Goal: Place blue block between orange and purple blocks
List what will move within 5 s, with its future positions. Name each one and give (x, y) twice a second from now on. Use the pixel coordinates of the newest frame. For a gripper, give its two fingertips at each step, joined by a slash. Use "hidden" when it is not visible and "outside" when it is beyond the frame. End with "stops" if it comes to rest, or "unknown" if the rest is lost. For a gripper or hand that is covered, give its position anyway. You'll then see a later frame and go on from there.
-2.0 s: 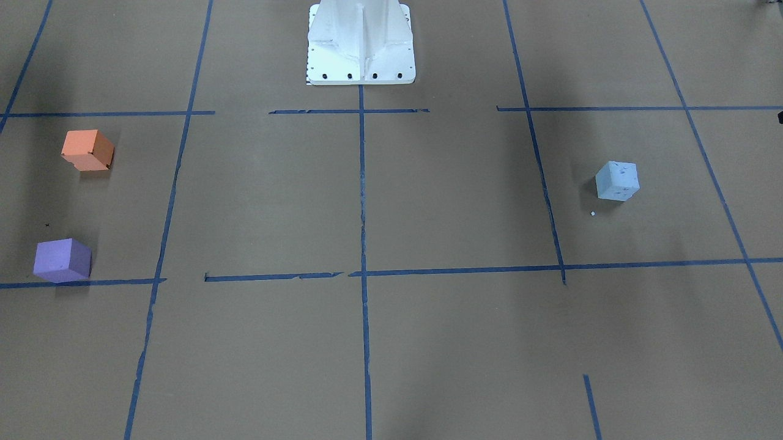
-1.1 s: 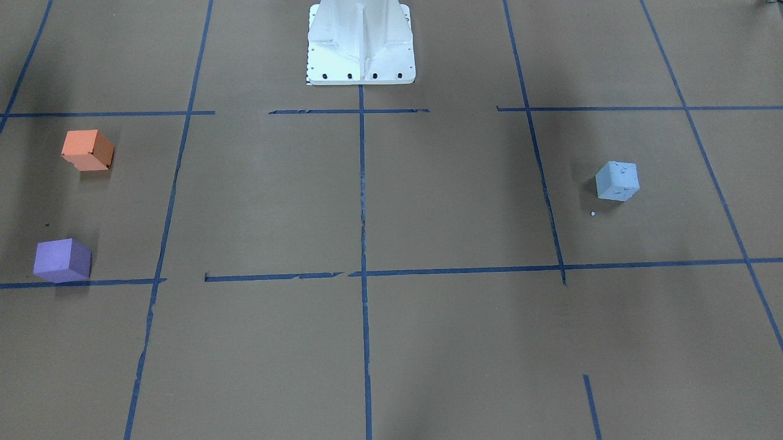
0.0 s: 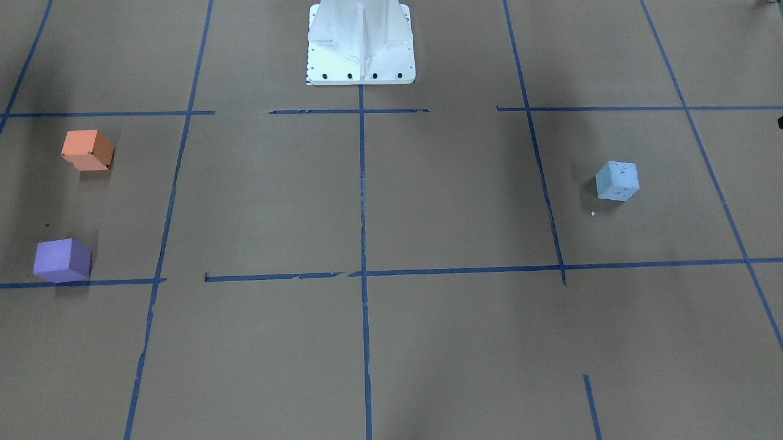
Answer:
light blue block: (618, 181) (618, 181) (618, 181) (618, 181) (618, 182) (550, 180) (454, 176) (411, 183) (368, 191) (356, 193) (356, 193)
robot's left gripper: outside/(778, 126) (764, 156)/(719, 146) (673, 169)/(631, 161) (640, 172)/(600, 165) (634, 187)/(596, 181) (597, 186)/(573, 183) (467, 181)/(441, 177) (380, 194)/(354, 192) (370, 198)/(343, 196) (380, 201)/(337, 199) (464, 200)/(417, 194)
robot's right gripper: outside outside outside outside outside outside outside outside outside (63, 171)/(11, 182) (229, 176)/(182, 181)

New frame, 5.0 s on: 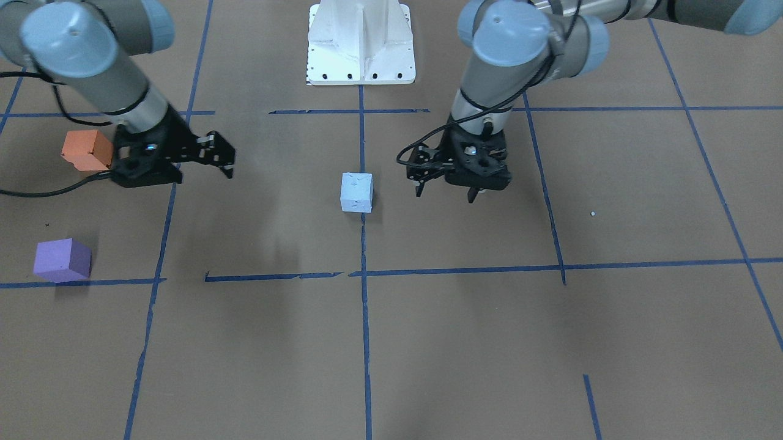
light blue block: (356, 193) (356, 193) (356, 193) (351, 191) (345, 189) (280, 186) (190, 184) (100, 181) (84, 185) (82, 191) (80, 194)
robot's left gripper: (464, 200)/(417, 194) (537, 188)/(490, 180) (546, 186)/(499, 179) stops
robot's right gripper: (229, 176)/(182, 181) (346, 184)/(303, 182) (372, 194)/(330, 190) (373, 200)/(332, 196) (364, 203)/(336, 199) (289, 196)/(263, 195) (159, 190)/(130, 190) (105, 192)/(75, 191) (100, 204)/(71, 203) (97, 208)/(68, 207) (98, 205)/(50, 203)

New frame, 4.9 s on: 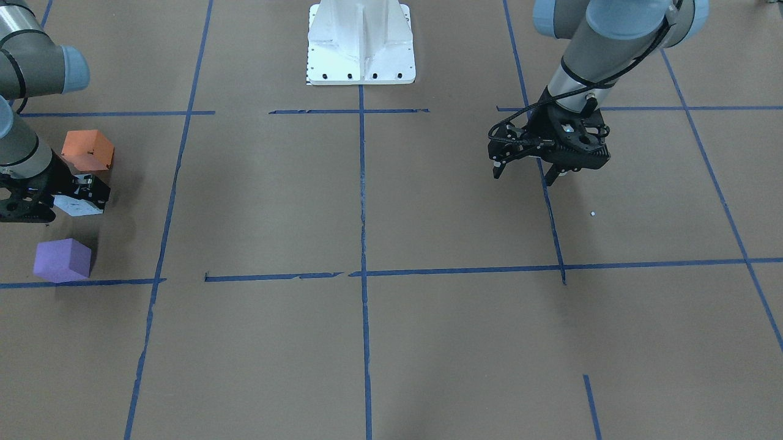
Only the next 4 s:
robot's left gripper: (544, 183)/(497, 176) (560, 184)/(513, 178) (644, 176)/(596, 166) (777, 158)/(723, 143) outside/(776, 128) outside/(773, 120) outside/(771, 114) outside/(777, 113) outside/(778, 115)
robot's right gripper: (100, 206)/(57, 205) (67, 194)/(17, 192) outside outside outside outside outside outside outside

